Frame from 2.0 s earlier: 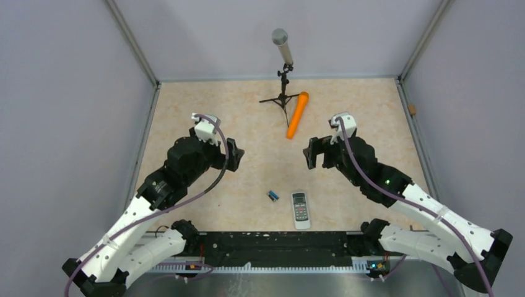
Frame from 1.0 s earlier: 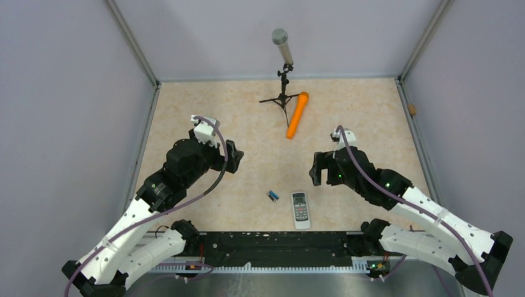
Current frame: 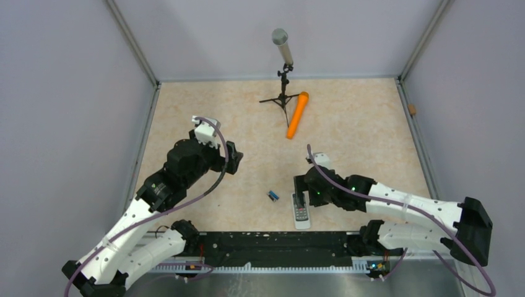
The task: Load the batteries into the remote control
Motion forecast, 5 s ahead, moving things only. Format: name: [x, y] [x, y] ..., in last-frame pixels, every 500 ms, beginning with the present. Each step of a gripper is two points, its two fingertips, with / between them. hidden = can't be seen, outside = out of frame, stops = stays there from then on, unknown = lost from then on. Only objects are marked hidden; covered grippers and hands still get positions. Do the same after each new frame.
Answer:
white remote control: [301, 210] [301, 210] [301, 210] [301, 210] hidden hidden [288, 199] [277, 194] [273, 190] [265, 181] [259, 186]
robot's left gripper: [218, 146]/[241, 153] [217, 146]/[241, 153] [217, 146]/[241, 154] [217, 146]/[240, 154] [217, 146]/[240, 154] [224, 150]/[246, 157] [237, 162]/[257, 167] [248, 171]/[264, 172] [256, 185]/[265, 181] [259, 178]/[264, 178] [259, 170]/[260, 177]
robot's right gripper: [295, 200]/[318, 195] [289, 211]/[312, 206] [289, 220]/[311, 215] [290, 221]/[309, 218] [295, 221]/[308, 219] [296, 220]/[309, 217] [289, 209]/[300, 204] [285, 206]/[293, 196] [281, 203]/[287, 190] [266, 193]/[272, 183] [262, 200]/[265, 192]

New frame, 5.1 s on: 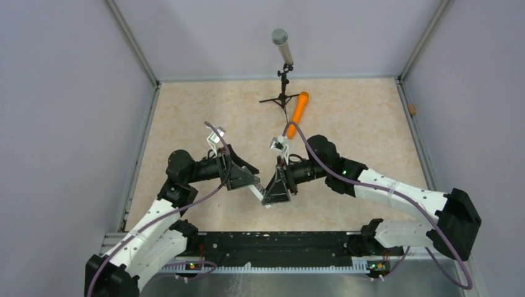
white remote control: [257, 187] [256, 186] [257, 185] [257, 182] [257, 181] [257, 180] [258, 179] [260, 181] [268, 188] [268, 199] [267, 202]
robot's left gripper: [259, 170]/[259, 177] [258, 172]/[257, 179] [258, 174]/[258, 178] [254, 173]/[259, 171] [253, 175]/[258, 172] [253, 176]/[258, 172] [253, 176]/[258, 171] [251, 176]/[259, 171] [253, 180]/[257, 182] [256, 188]/[257, 197] [257, 194]/[257, 201]
robot's right gripper: [262, 201]/[263, 193] [262, 199]/[263, 193] [264, 200]/[265, 192] [261, 195]/[270, 179] [257, 195]/[268, 181] [256, 194]/[265, 182] [260, 190]/[262, 188] [264, 196]/[266, 193] [274, 199]/[275, 196] [272, 209]/[272, 206] [269, 211]/[269, 209]

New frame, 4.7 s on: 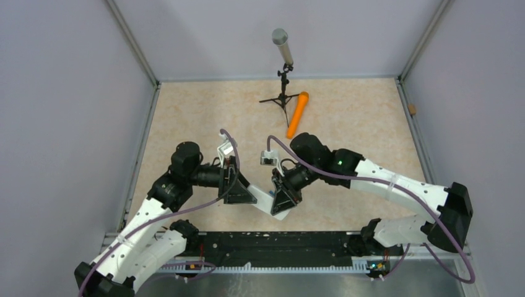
white remote control: [268, 202] [267, 202] [265, 200] [264, 191] [264, 184] [266, 180] [268, 178] stops
white battery cover: [281, 211] [280, 211] [279, 209] [278, 198] [278, 188] [281, 181] [284, 180] stops
robot's left gripper: [256, 191]/[257, 199] [257, 195]/[257, 200] [258, 196]/[258, 198] [259, 188]/[260, 189] [257, 181]/[258, 182] [259, 177]/[260, 178] [261, 175]/[261, 176] stops
robot's right gripper: [271, 212]/[271, 209] [268, 211]/[268, 209] [267, 212]/[268, 207] [276, 194]/[282, 185] [282, 188]/[290, 182] [281, 182]/[289, 180] [278, 178]/[284, 176] [282, 177]/[284, 177] [287, 177]/[289, 177] [282, 179]/[284, 178] [280, 179]/[281, 178]

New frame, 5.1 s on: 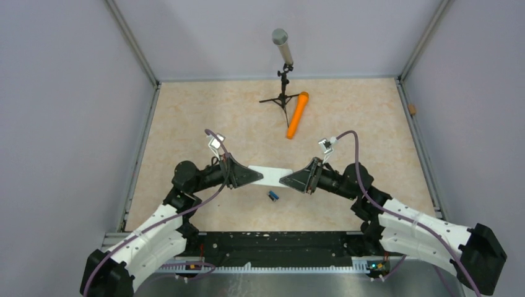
white remote control: [271, 176] [272, 179] [270, 178] [264, 175] [259, 172] stops
white battery cover: [287, 179] [292, 181] [295, 178] [295, 174] [294, 169] [296, 171] [298, 172] [299, 177] [300, 180] stops
robot's left gripper: [262, 174]/[263, 174] [263, 175]/[263, 176] [262, 175]/[262, 175] [256, 171]/[257, 171] [252, 171]/[253, 171] stops
robot's right gripper: [280, 178]/[282, 178] [287, 181]/[287, 180] [293, 182]/[293, 181] [295, 175]/[295, 175] [293, 172]/[294, 172] [298, 169]/[299, 169] [300, 174]/[300, 174] [298, 178]/[298, 178] [299, 180]/[300, 180] [300, 180]/[304, 182] [309, 181]/[316, 183]

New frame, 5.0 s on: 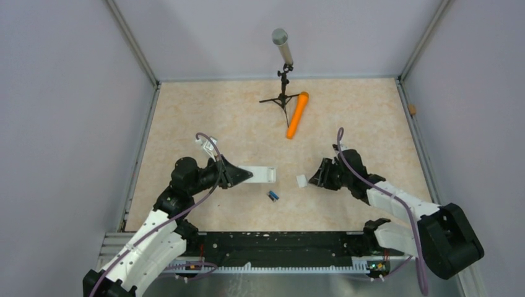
white remote control: [257, 174] [256, 181] [262, 204] [268, 214] [269, 218] stops
robot's left gripper: [250, 173]/[251, 173] [250, 180]/[251, 180] [257, 204]/[259, 203] [265, 213]/[266, 211] [259, 217]/[266, 213] [247, 222]/[258, 219] [255, 203]/[256, 203] [256, 194]/[256, 194] [252, 197]/[252, 197] [255, 204]/[255, 204] [259, 212]/[259, 212]
robot's right gripper: [310, 181]/[316, 183] [300, 178]/[308, 177] [299, 178]/[307, 177] [300, 179]/[307, 177] [299, 181]/[307, 179] [291, 194]/[298, 191] [283, 214]/[283, 213] [280, 232]/[280, 232] [278, 239]/[278, 239] [280, 235]/[280, 235] [284, 223]/[284, 223]

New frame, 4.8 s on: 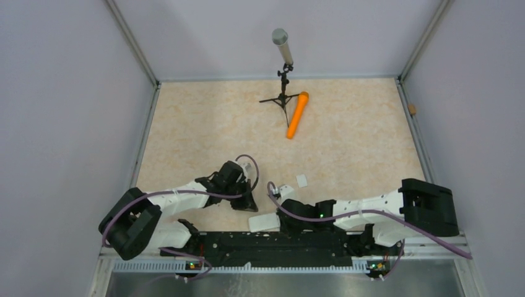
white remote control: [267, 222] [272, 222] [277, 223] [282, 220] stops
robot's left gripper: [257, 209]/[257, 209] [264, 216]/[264, 216] [269, 219]/[269, 219] [274, 217]/[274, 217] [274, 216]/[274, 216] [264, 211]/[267, 211] [254, 201]/[264, 201] [247, 198]/[257, 196] stops
robot's right gripper: [281, 229]/[281, 229] [285, 221]/[285, 220] [286, 220]/[287, 220] [291, 217]/[291, 217] [293, 214]/[293, 214] [287, 199]/[291, 198] [275, 194]/[281, 191] [272, 196]/[277, 193] [272, 196]/[277, 193] [273, 190]/[277, 188] [275, 193]/[279, 191]

